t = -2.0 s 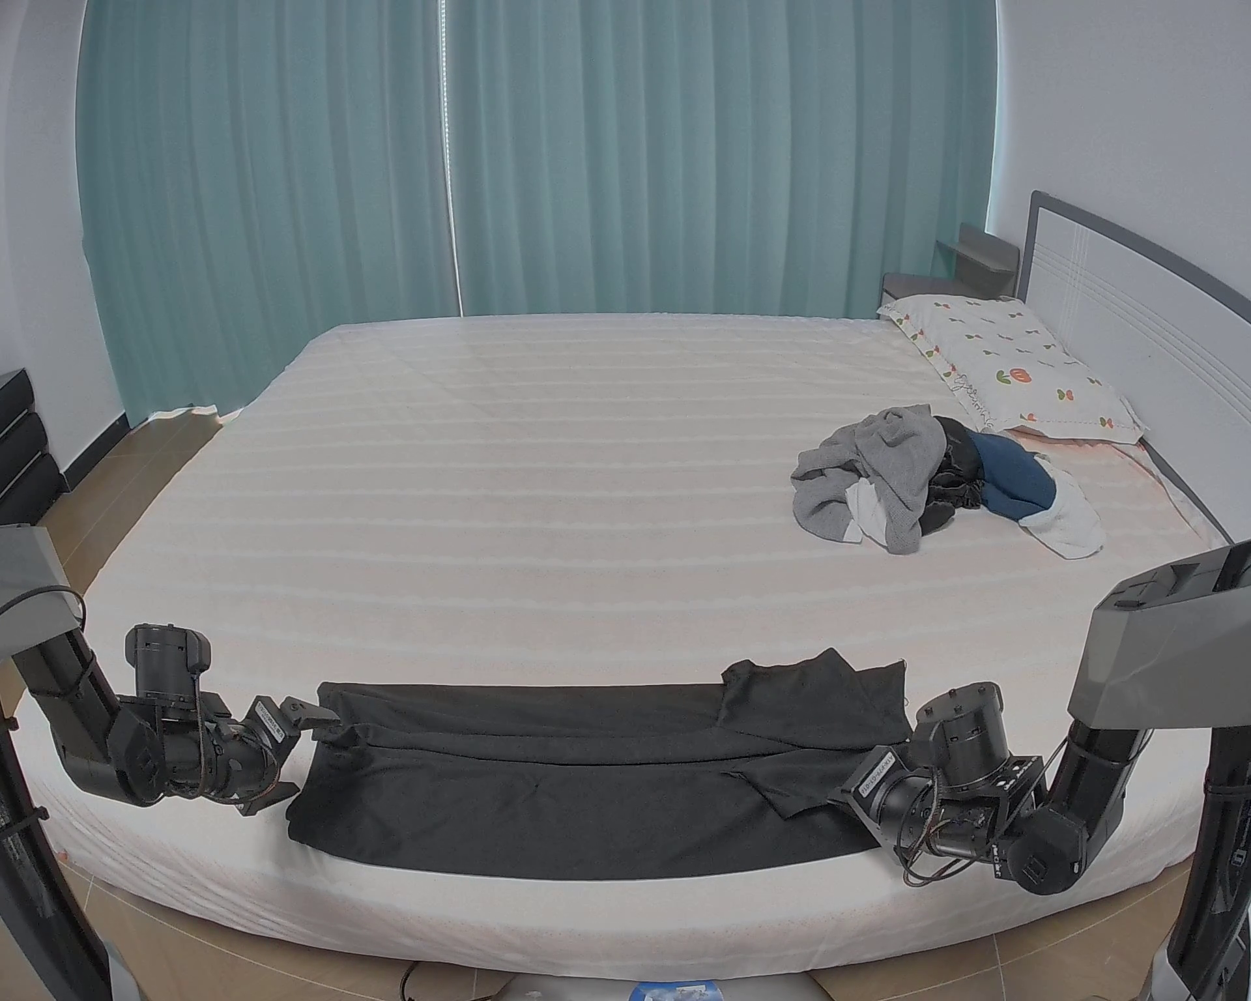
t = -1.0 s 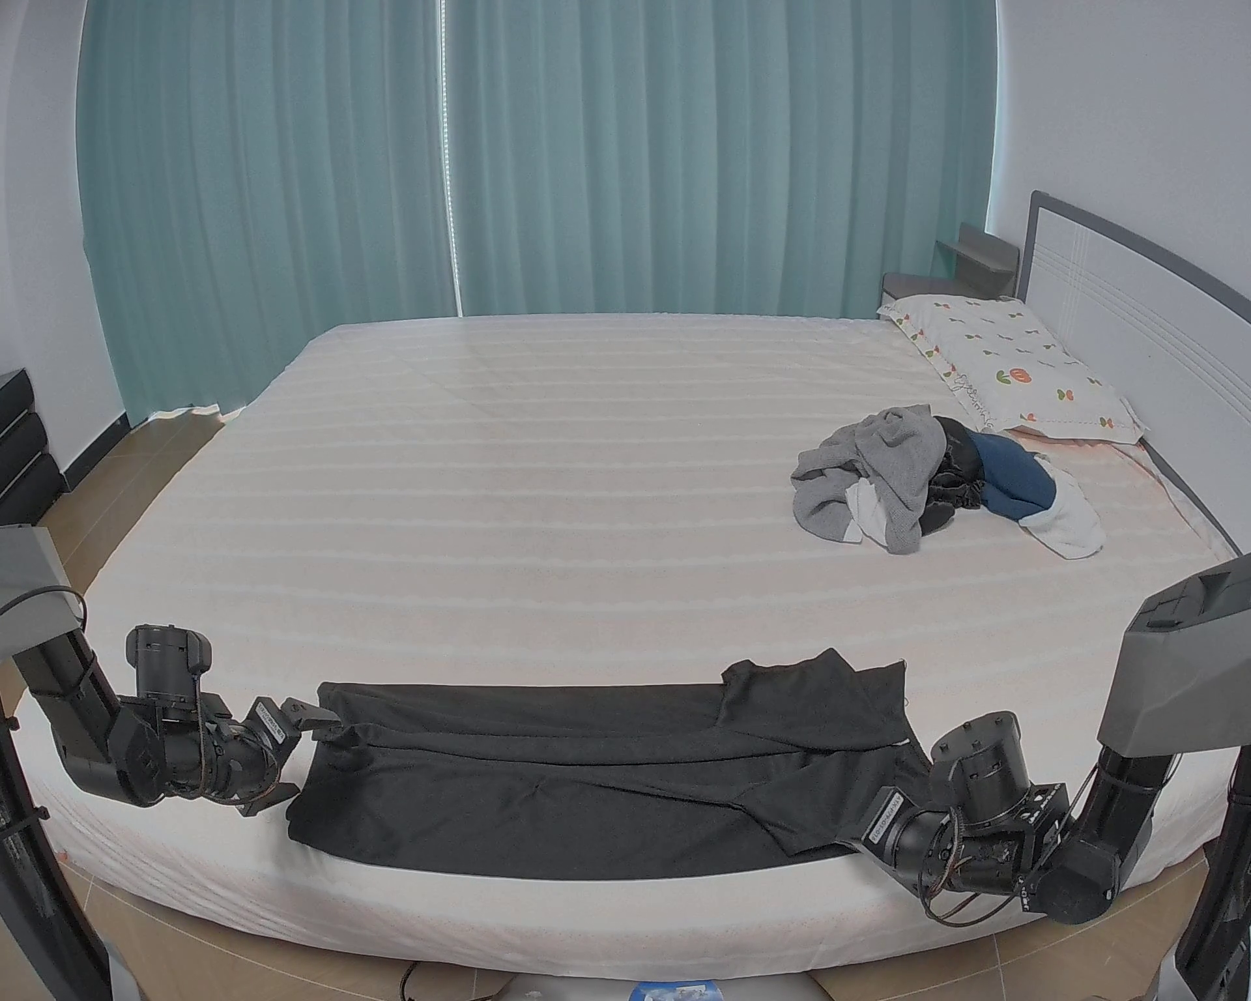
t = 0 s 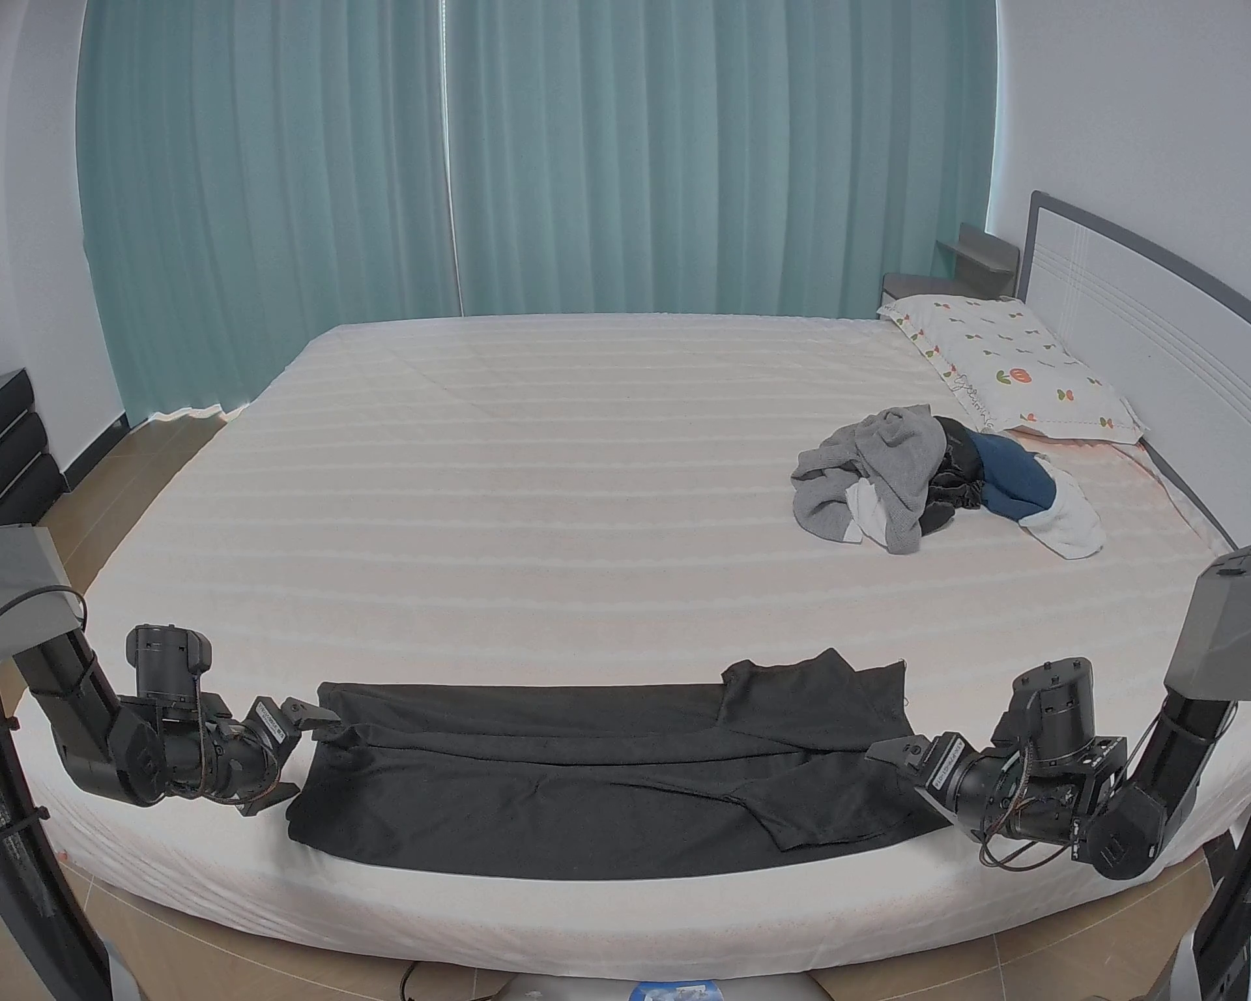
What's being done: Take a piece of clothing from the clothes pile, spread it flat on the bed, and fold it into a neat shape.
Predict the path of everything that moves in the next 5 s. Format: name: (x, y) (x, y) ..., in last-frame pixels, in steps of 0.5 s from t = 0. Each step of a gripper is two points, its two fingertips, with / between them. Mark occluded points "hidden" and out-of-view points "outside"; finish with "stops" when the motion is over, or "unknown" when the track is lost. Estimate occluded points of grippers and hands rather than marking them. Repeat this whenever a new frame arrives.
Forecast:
robot's left gripper: (297, 787)/(337, 722) (297, 787)/(337, 722) (297, 786)/(337, 722) (297, 786)/(337, 721) (297, 782)/(336, 717) (300, 751)/(342, 687) (326, 716)/(329, 712) (318, 680)/(320, 676) (314, 666)/(316, 662) stops
robot's right gripper: (874, 743)/(929, 794) (866, 754)/(921, 798) (900, 803)/(903, 805) (919, 810)/(922, 812) (909, 803)/(940, 820) (913, 739)/(968, 779) (924, 708)/(976, 752) (862, 677)/(912, 735) (816, 667)/(863, 738) (818, 671)/(865, 740) (839, 710)/(857, 734)

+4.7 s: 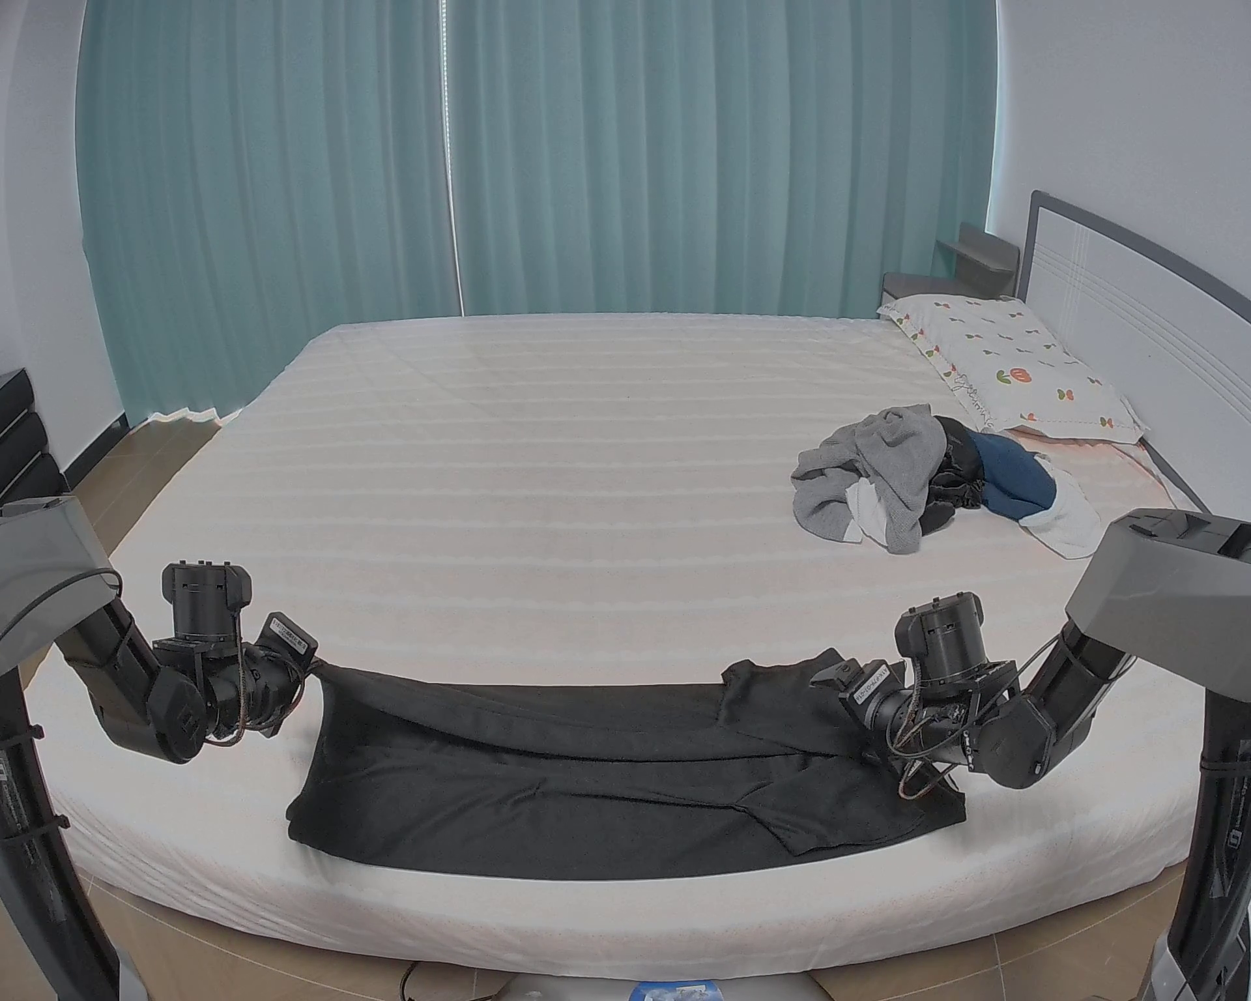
robot's left gripper: (312, 666)/(314, 661) (311, 665)/(313, 661) (310, 659)/(312, 655) (311, 663)/(313, 659) (311, 665)/(313, 660) (311, 665)/(313, 660) (300, 606)/(302, 602) (293, 678)/(296, 675) (304, 727)/(307, 724) (278, 761)/(333, 710) (288, 699)/(339, 643)
robot's right gripper: (820, 673)/(867, 742) (849, 724)/(852, 728) (866, 694)/(868, 698) (863, 672)/(918, 734) (864, 701)/(909, 742) (889, 693)/(893, 696) (899, 578)/(902, 582) (916, 660)/(919, 663) (913, 708)/(916, 711) (887, 667)/(944, 719) (899, 623)/(947, 685)

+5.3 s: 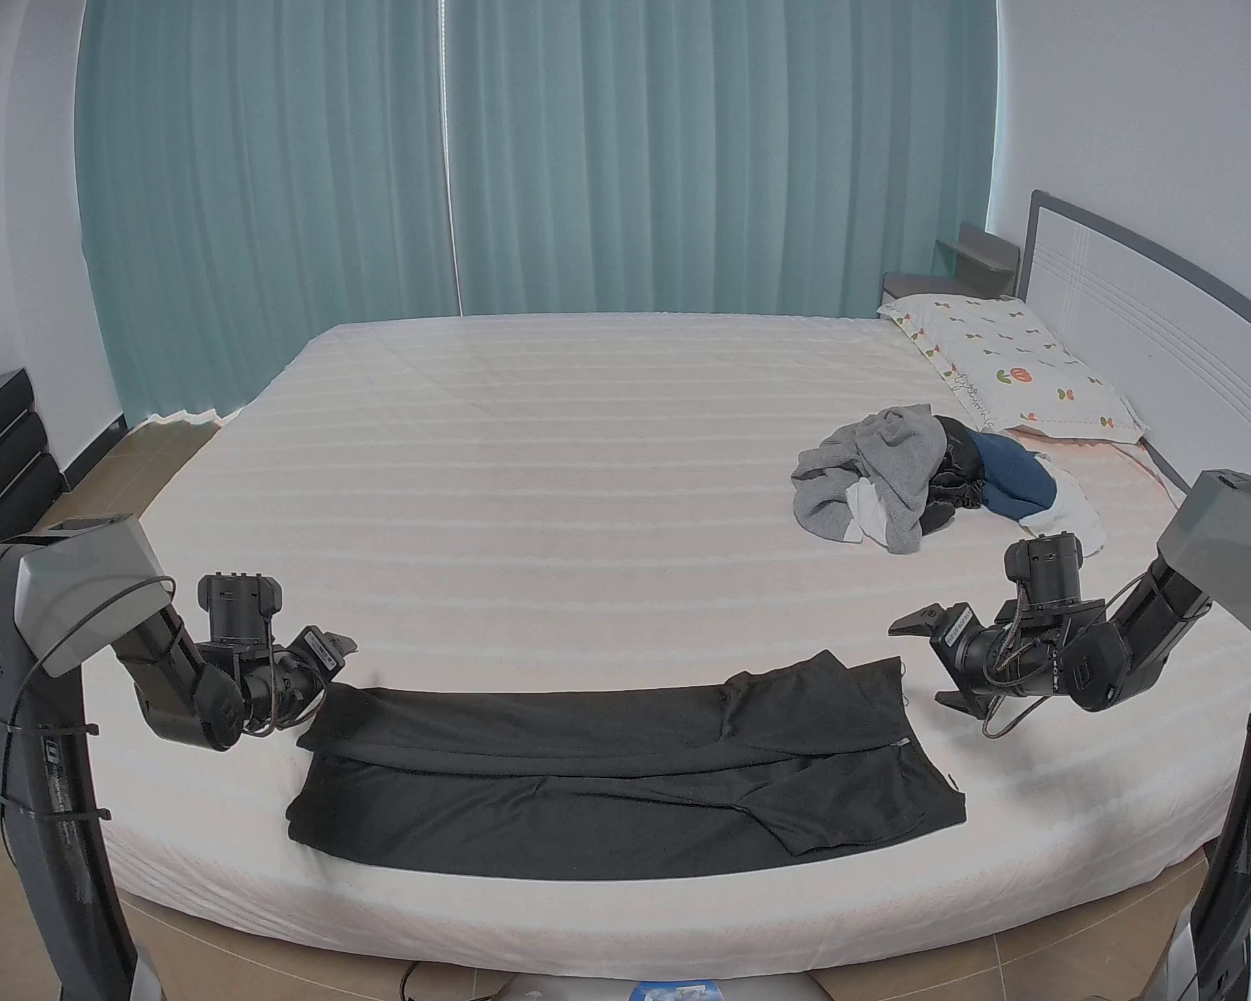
robot's left gripper: (324, 686)/(353, 656) (320, 671)/(323, 668) (308, 665)/(310, 662) (311, 668)/(313, 665) (312, 672)/(314, 669) (313, 675)/(316, 672) (317, 676)/(320, 672) (295, 708)/(337, 647) (291, 783)/(347, 749) (307, 804)/(318, 799) (298, 816)/(302, 815)
robot's right gripper: (897, 620)/(940, 685) (886, 615)/(929, 679) (871, 619)/(915, 681) (866, 634)/(900, 680) (893, 648)/(895, 652) (901, 637)/(903, 641) (903, 640)/(905, 644) (897, 615)/(936, 678) (907, 623)/(947, 688) stops

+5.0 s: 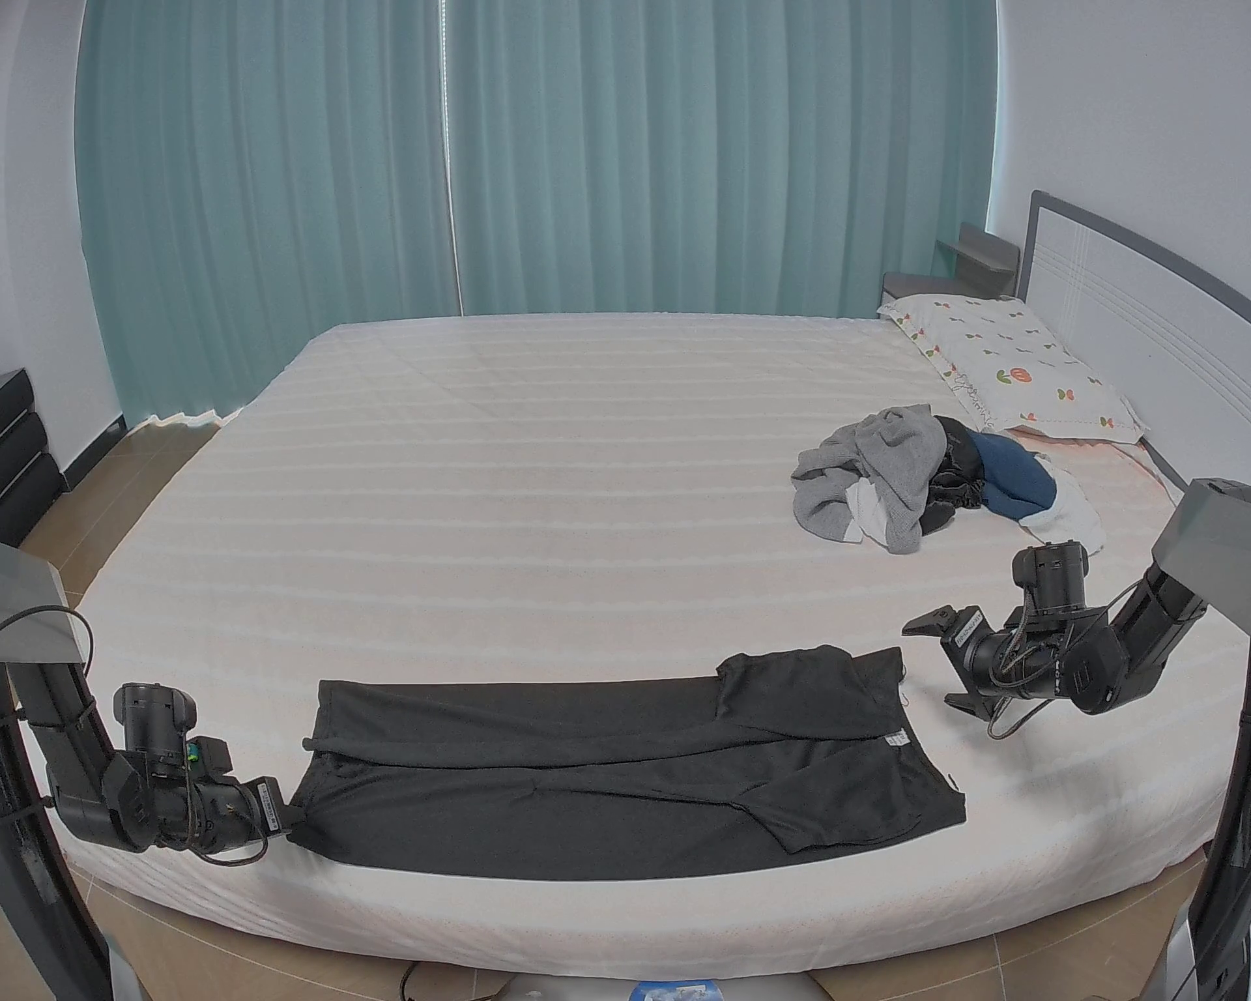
black T-shirt: (625, 768) (625, 768) (625, 768) (625, 768) (625, 768) (623, 764) (622, 747) (613, 737) (577, 735) (541, 735) (495, 738)
robot's left gripper: (298, 816)/(302, 815) (269, 796)/(325, 760) (302, 741)/(358, 707) (309, 762)/(372, 741) (343, 751)/(348, 750) (338, 741)/(343, 740) (343, 712)/(348, 710) (357, 688)/(362, 685) (400, 665)/(406, 662) (486, 647)/(493, 643) (562, 667)/(569, 664)

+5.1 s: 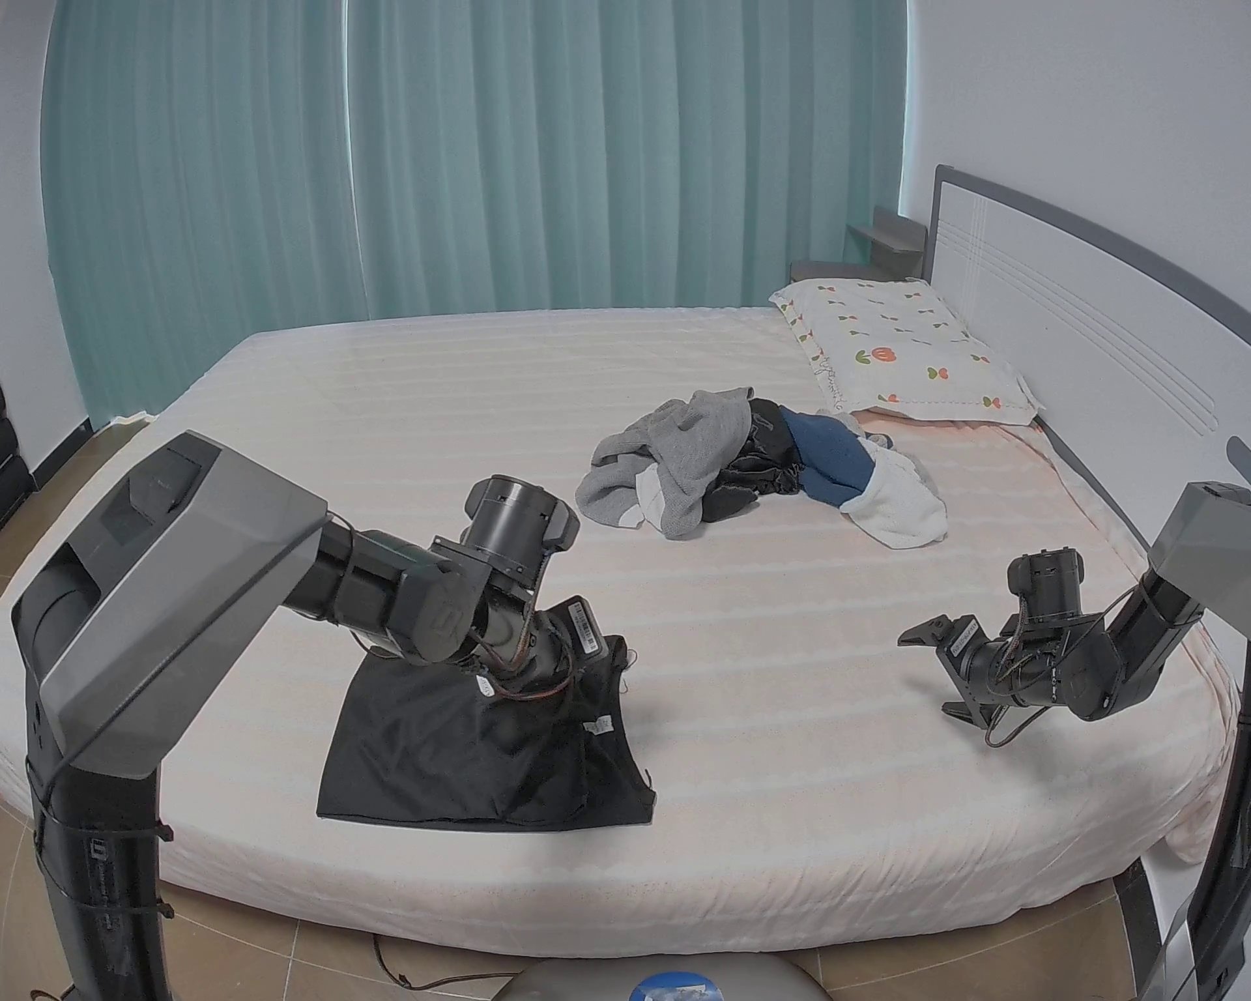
black T-shirt: (485, 739) (482, 746) (485, 745) (519, 745) (570, 746) (646, 748) (704, 752) stops
robot's left gripper: (571, 667)/(578, 664) (542, 692)/(618, 658) (517, 666)/(603, 607) (439, 702)/(500, 625) (369, 718)/(406, 636) (368, 729)/(404, 648) (368, 732)/(405, 653) (369, 732)/(406, 653) (369, 733)/(406, 654) (370, 733)/(406, 654) (403, 730)/(444, 652)
robot's right gripper: (904, 633)/(945, 698) (902, 635)/(943, 700) (893, 641)/(937, 705) (860, 637)/(910, 699) (745, 659)/(826, 703) (701, 673)/(795, 702) (731, 713)/(830, 714) (810, 739)/(904, 738) (887, 782)/(974, 784) (874, 752)/(944, 775) (858, 741)/(912, 770)

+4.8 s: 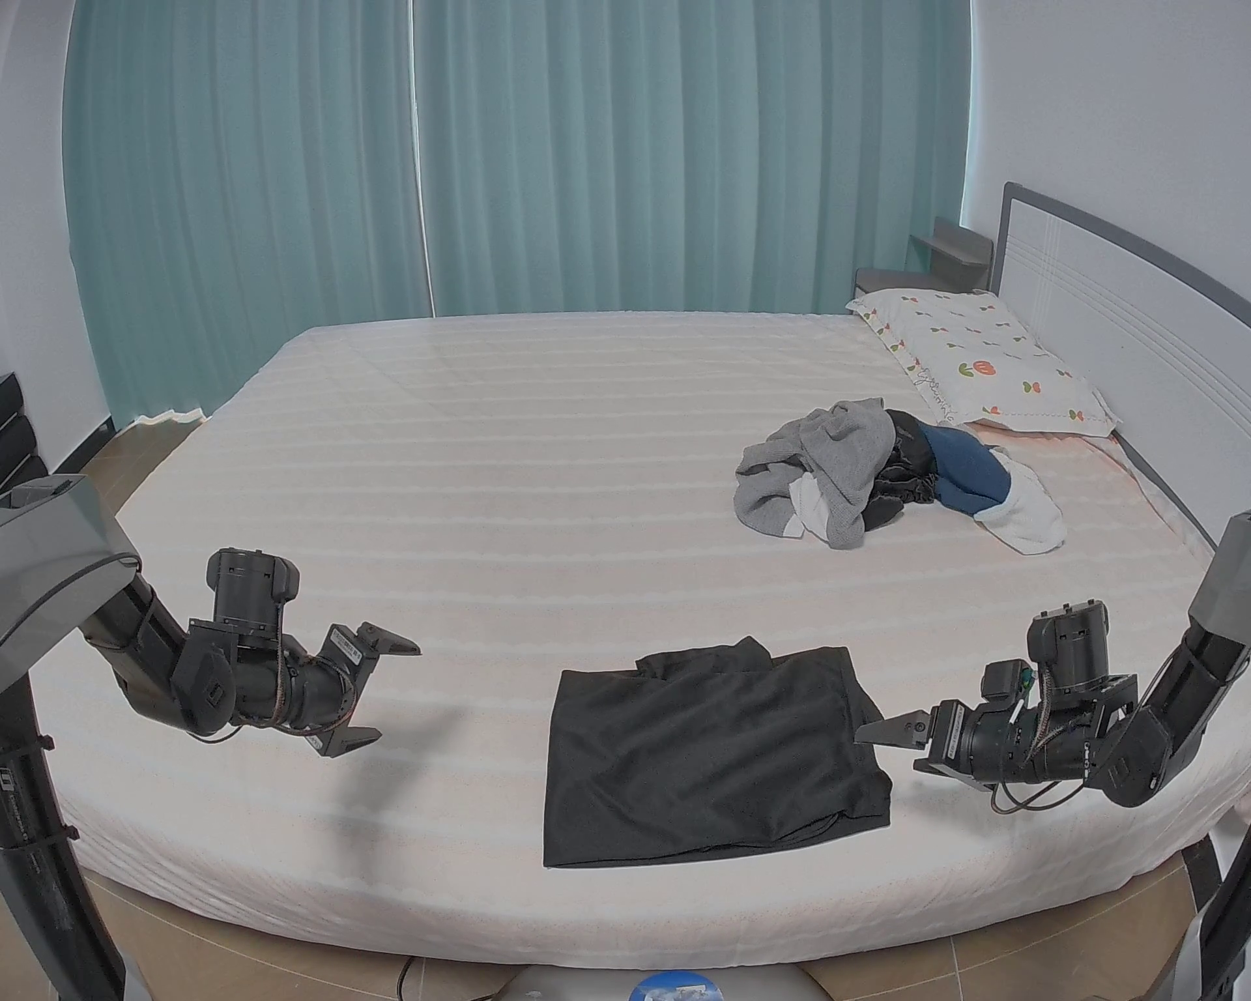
black T-shirt: (711, 757) (711, 757) (714, 755) (717, 755) (717, 755) (672, 757) (661, 766) stops
robot's left gripper: (385, 730)/(423, 651) (408, 734)/(450, 656) (408, 736)/(450, 658) (408, 736)/(450, 658) (413, 733)/(455, 654) (427, 734)/(473, 658) (482, 709)/(542, 647) (498, 717)/(558, 667) (507, 697)/(510, 694) (495, 687)/(498, 683) (495, 688)/(499, 684)
robot's right gripper: (862, 728)/(917, 757) (862, 769)/(884, 779) (887, 792)/(891, 793) (874, 794)/(929, 802) (872, 754)/(927, 770) (837, 694)/(891, 718) (773, 647)/(828, 680) (781, 652)/(804, 667) (807, 655)/(810, 657) (812, 643)/(815, 645) (802, 642)/(805, 644)

